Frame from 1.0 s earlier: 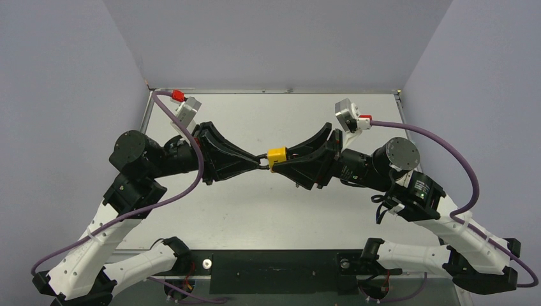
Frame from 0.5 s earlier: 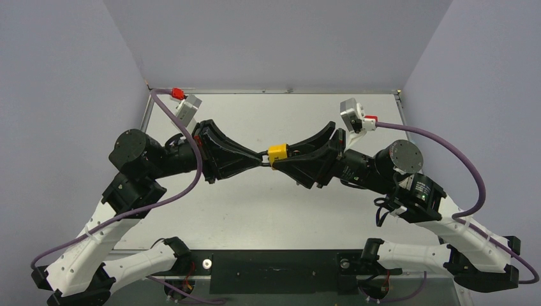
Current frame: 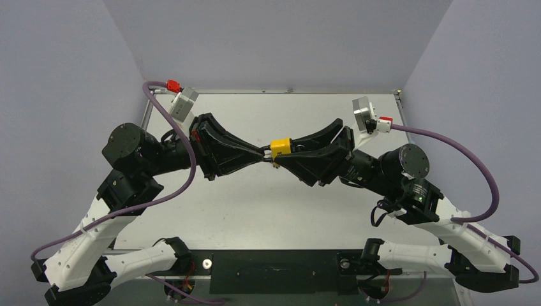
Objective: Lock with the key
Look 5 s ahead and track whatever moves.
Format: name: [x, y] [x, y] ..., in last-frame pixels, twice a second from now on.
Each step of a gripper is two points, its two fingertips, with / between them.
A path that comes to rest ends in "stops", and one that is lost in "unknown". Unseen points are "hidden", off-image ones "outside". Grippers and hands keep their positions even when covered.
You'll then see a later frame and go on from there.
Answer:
yellow padlock: [277, 150] [278, 152] [279, 153] [274, 148] [270, 152] [274, 152] [277, 152] [276, 159] [274, 171] [273, 170] [269, 167]
silver key with key ring: [297, 149] [298, 150] [300, 151] [291, 144] [283, 147] [288, 148] [291, 149] [292, 161] [290, 170] [288, 169] [290, 163]
robot's left gripper: [270, 154]/[270, 154] [273, 157]/[273, 157] [274, 160]/[274, 160] [278, 158]/[278, 158] [271, 161]/[271, 161] [270, 159]/[270, 159] [269, 157]/[269, 157] [267, 164]/[267, 164] [264, 175]/[264, 175] [263, 174]/[263, 174] [258, 169]/[258, 169]
robot's right gripper: [270, 158]/[271, 151] [269, 160]/[270, 153] [269, 162]/[270, 154] [267, 152]/[270, 146] [267, 154]/[270, 150] [272, 154]/[274, 149] [279, 158]/[283, 152] [295, 159]/[297, 152] [288, 170]/[288, 164] [288, 167]/[288, 167] [296, 160]/[296, 160]

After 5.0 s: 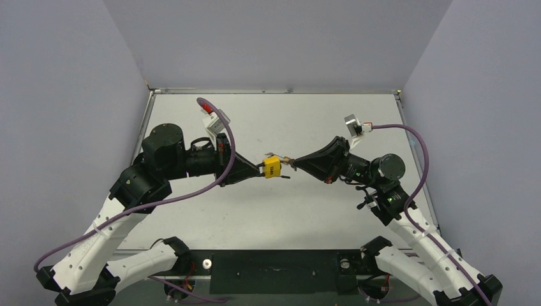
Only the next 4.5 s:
yellow padlock: [269, 167] [239, 154] [209, 156] [199, 160] [200, 166] [200, 167] [200, 170] hidden hidden hidden
silver key with key ring: [290, 163] [287, 151] [257, 144] [220, 149] [210, 162] [210, 163] [212, 166] hidden hidden hidden
robot's left gripper: [260, 170]/[260, 170] [240, 155]/[241, 155] [205, 156]/[205, 156] [198, 162]/[198, 162] [194, 177]/[196, 170] [182, 170]/[188, 161] [192, 167]/[202, 160] [232, 168]/[243, 168] [256, 168]/[270, 173] [250, 163]/[266, 167]
robot's right gripper: [295, 161]/[295, 161] [298, 153]/[298, 153] [260, 138]/[260, 138] [219, 147]/[219, 147] [208, 156]/[208, 156] [208, 159]/[208, 159] [206, 159]/[217, 159] [250, 151]/[263, 152] [308, 144]/[326, 146] [322, 151]/[342, 155]

